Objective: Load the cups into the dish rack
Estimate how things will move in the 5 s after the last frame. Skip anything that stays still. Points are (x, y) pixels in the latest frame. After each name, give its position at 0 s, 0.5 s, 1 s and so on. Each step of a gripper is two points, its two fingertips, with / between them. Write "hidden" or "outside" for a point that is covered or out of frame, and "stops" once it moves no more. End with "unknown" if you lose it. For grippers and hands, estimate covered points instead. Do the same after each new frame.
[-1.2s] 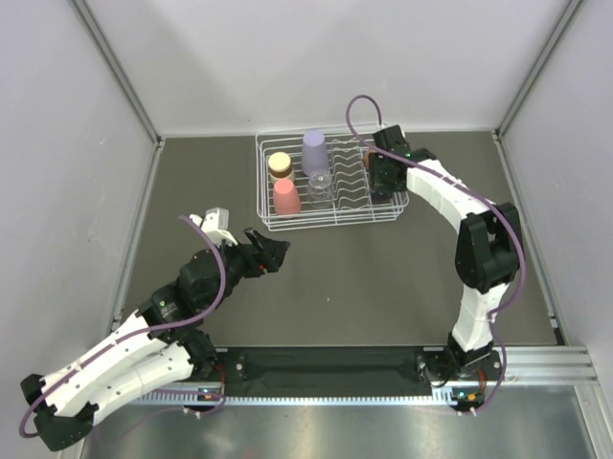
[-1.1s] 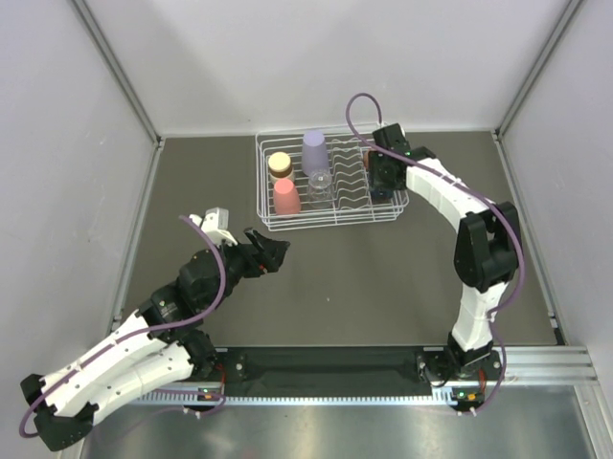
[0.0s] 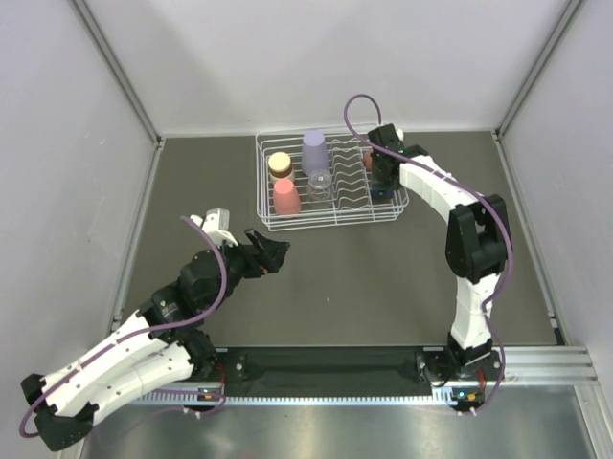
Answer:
robot's right gripper: (379, 189)/(385, 189) (381, 190)/(384, 190) (382, 191)/(385, 191) (385, 194)/(388, 194) (383, 186)/(385, 186) (382, 192)/(385, 192) (380, 196)/(384, 196) (375, 200)/(390, 200) (371, 167)/(392, 168) (367, 164)/(391, 163) (372, 167)/(394, 164)

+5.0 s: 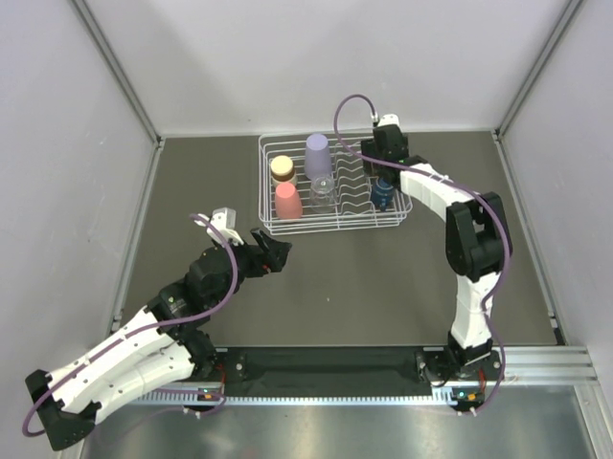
robot's left gripper: (262, 247)/(288, 243) (261, 246)/(288, 242) (261, 246)/(288, 242) (262, 248)/(289, 244) (263, 249)/(290, 245) (264, 249)/(290, 245) (265, 250)/(291, 246) (265, 250)/(290, 245) (258, 255)/(283, 249) (263, 270)/(285, 261) (281, 286)/(290, 273)
robot's right gripper: (372, 167)/(394, 164) (373, 161)/(391, 158) (373, 156)/(389, 154) (375, 156)/(390, 153) (374, 157)/(389, 155) (374, 157)/(389, 155) (369, 159)/(392, 156) (369, 151)/(394, 148) (370, 168)/(402, 165) (384, 220)/(416, 224) (398, 246)/(423, 258)

